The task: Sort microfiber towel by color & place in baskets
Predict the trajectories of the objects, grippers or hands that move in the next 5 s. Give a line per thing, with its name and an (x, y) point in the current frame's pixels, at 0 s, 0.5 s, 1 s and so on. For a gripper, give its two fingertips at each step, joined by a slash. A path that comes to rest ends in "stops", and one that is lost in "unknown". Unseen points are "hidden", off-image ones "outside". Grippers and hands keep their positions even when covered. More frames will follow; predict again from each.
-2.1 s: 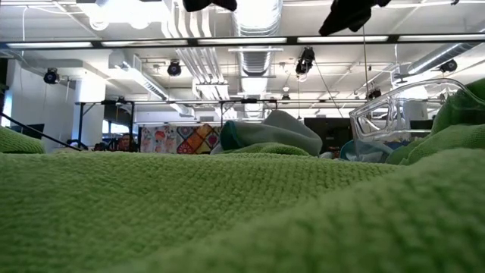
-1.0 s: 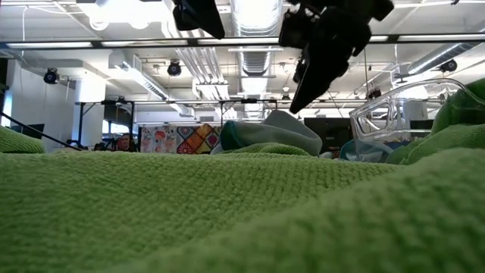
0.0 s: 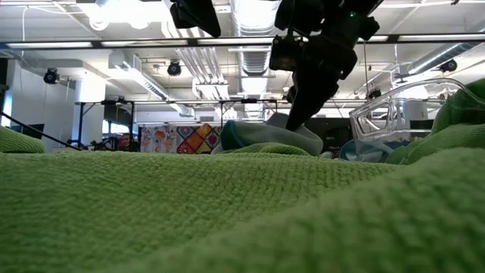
light blue microfiber towel: (271, 138) (279, 129) (302, 88) (405, 61) (424, 42) (480, 55) (476, 56) (472, 68) (471, 76) stops
robot's right gripper: (288, 143)/(287, 144) (292, 113)/(292, 113) outside outside outside outside outside outside outside outside outside

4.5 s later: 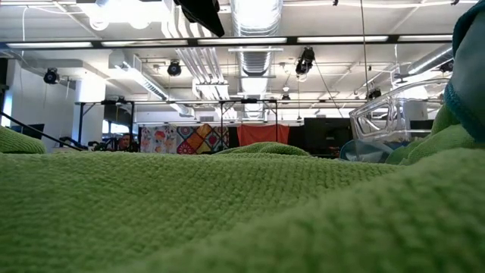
robot's left gripper: (222, 33)/(222, 33) (221, 34)/(221, 34) (221, 34)/(221, 34) (218, 36)/(218, 36) (214, 41)/(214, 41) (209, 44)/(209, 44) (207, 46)/(207, 46) (207, 47)/(207, 47) (202, 50)/(202, 50) stops
robot's right gripper: outside outside (433, 52)/(434, 55) (342, 72)/(345, 71) (318, 56)/(322, 54) (271, 115)/(273, 114) (268, 146)/(269, 147) (262, 160)/(265, 160) (282, 175)/(286, 175) (286, 196)/(289, 194) (287, 190)/(287, 190)

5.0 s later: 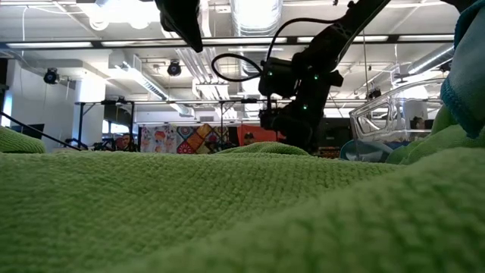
light blue microfiber towel: hidden hidden (274, 83) (347, 64) (435, 55) (450, 66) (458, 47) hidden hidden hidden hidden
robot's right gripper: (287, 190)/(287, 190) (275, 122)/(275, 122) outside outside outside outside outside outside outside outside outside

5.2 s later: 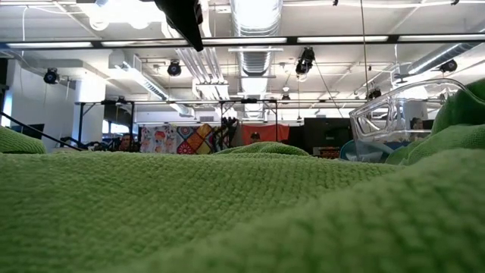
light blue microfiber towel: (365, 155) (365, 155) (365, 155) (365, 155) (365, 155) (364, 155) (364, 157) (363, 158) (363, 161) (361, 162) (352, 153)
robot's right gripper: outside outside outside (398, 105)/(403, 106) (385, 116)/(389, 114) (361, 124)/(367, 123) (373, 143)/(382, 141) (374, 163)/(383, 162) (376, 186)/(385, 185) (378, 186)/(381, 186) (362, 162)/(362, 162)

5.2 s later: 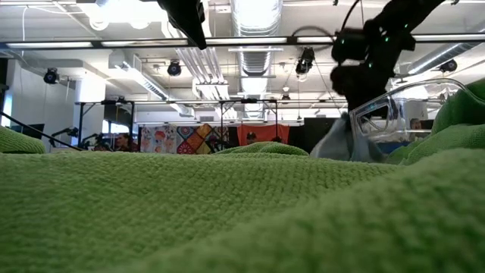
light blue microfiber towel: (346, 147) (336, 117) (344, 94) (377, 47) (401, 21) hidden hidden hidden hidden hidden hidden
robot's left gripper: (204, 48)/(204, 48) (204, 48)/(204, 48) (204, 47)/(204, 47) (204, 48)/(204, 48) (203, 48)/(203, 48) (203, 48)/(203, 48) (212, 41)/(212, 41) (216, 37)/(216, 37) stops
robot's right gripper: (350, 138)/(351, 138) (342, 78)/(342, 78) (347, 31)/(347, 31) outside outside outside outside outside outside outside outside

